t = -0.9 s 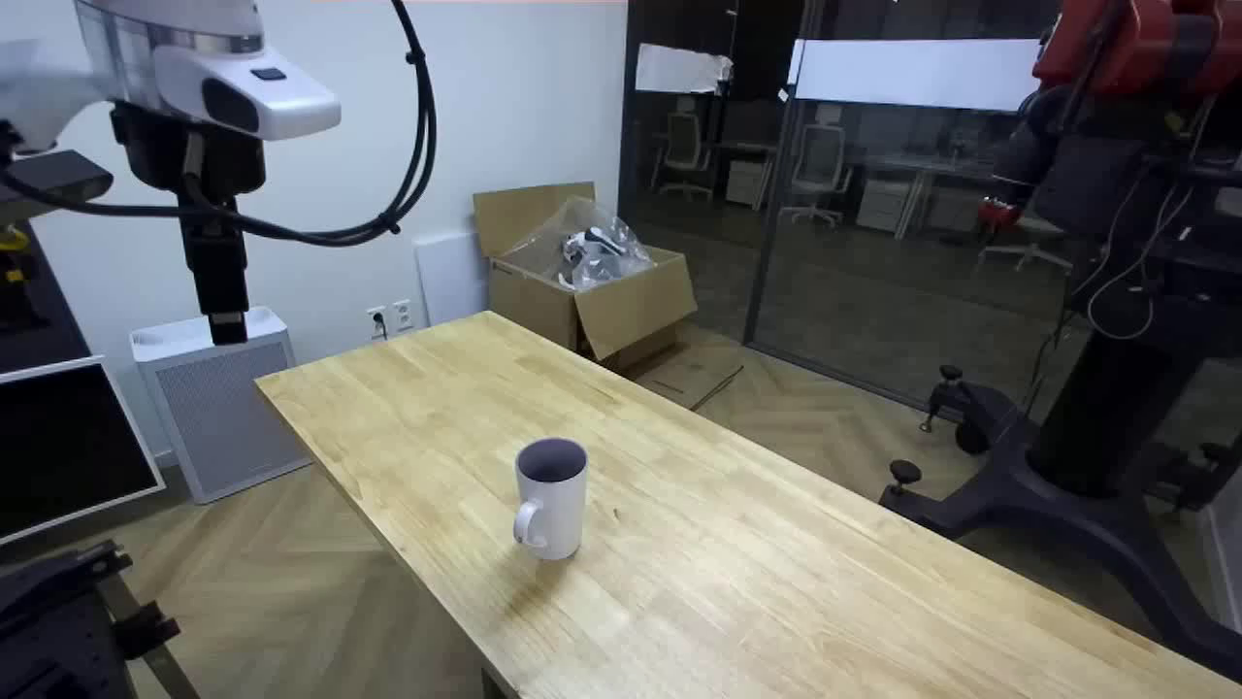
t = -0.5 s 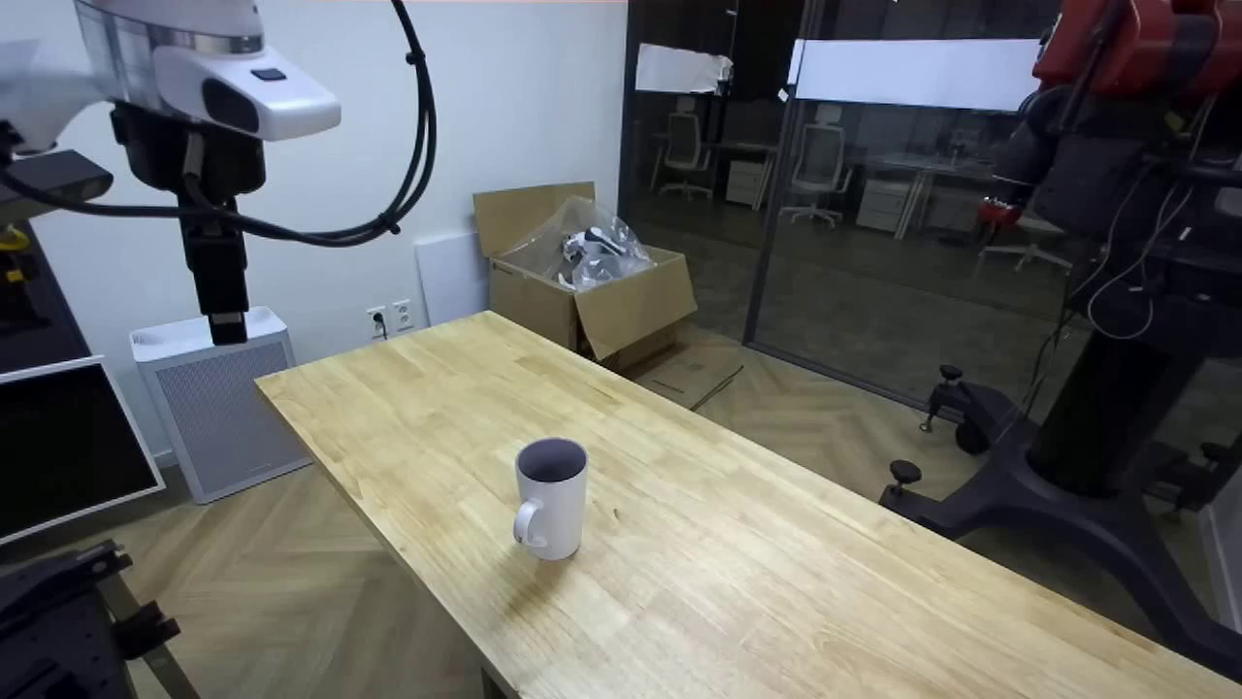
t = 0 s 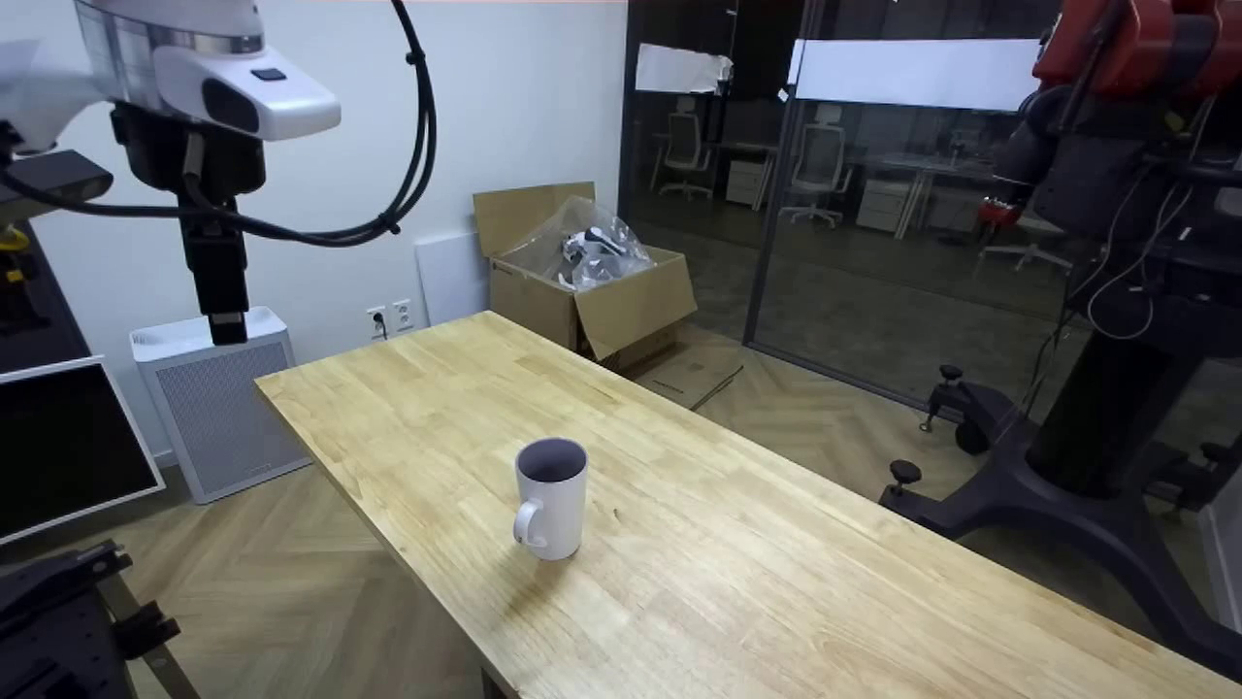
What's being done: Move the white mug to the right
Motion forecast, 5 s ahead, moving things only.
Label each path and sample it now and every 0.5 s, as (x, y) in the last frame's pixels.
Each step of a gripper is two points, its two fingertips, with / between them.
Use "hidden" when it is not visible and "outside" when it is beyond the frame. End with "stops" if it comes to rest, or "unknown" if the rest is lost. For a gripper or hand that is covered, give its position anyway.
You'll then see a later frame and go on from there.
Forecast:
gripper: (231, 337)/(220, 280) (344, 317)/(324, 266) (502, 402)/(481, 349) (550, 457)/(526, 404) (546, 458)/(522, 407) (572, 512)/(549, 453) (591, 534)/(562, 477) (592, 518)/(560, 469) (598, 527)/(571, 491) (585, 505)/(576, 496) (580, 496)/(576, 492)

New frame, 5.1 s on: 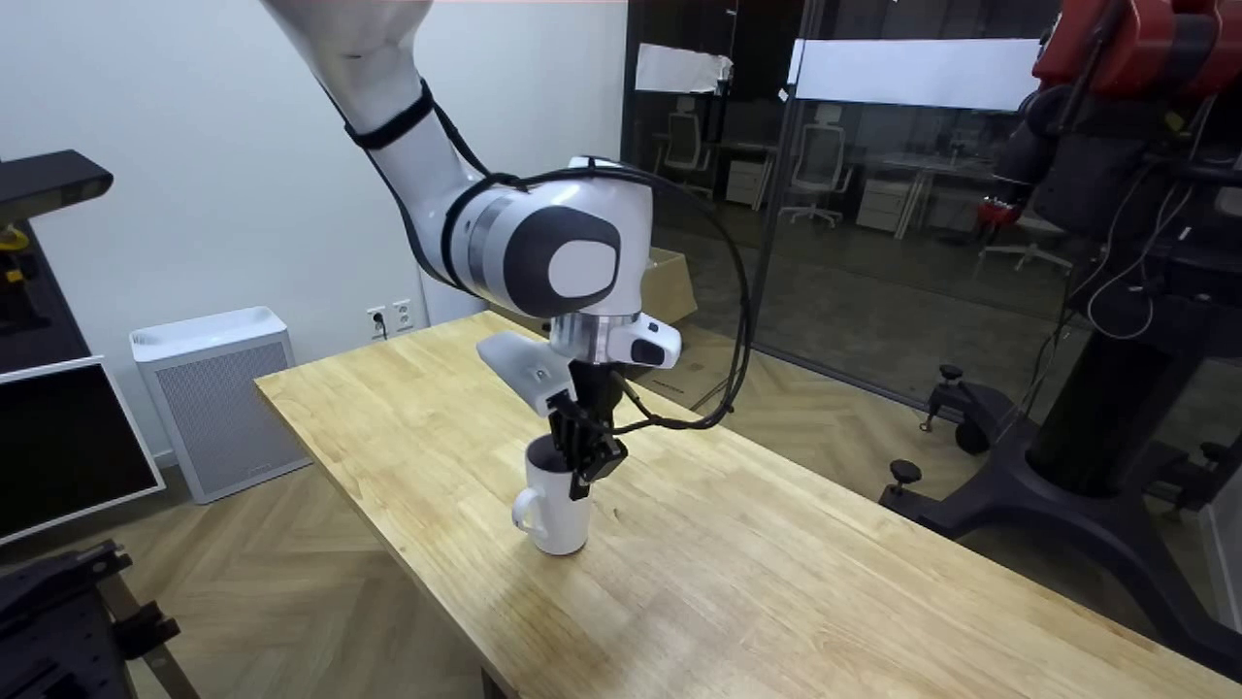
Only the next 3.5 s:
white mug: (555, 495) (588, 496) (637, 511) (660, 513) (685, 513) (713, 511) stops
gripper: (581, 496)/(576, 492) (604, 493)/(601, 487) (645, 515)/(645, 508) (655, 520)/(658, 513) (667, 519)/(672, 513) (686, 512)/(692, 508) (668, 503)/(708, 486) (685, 473)/(746, 432)

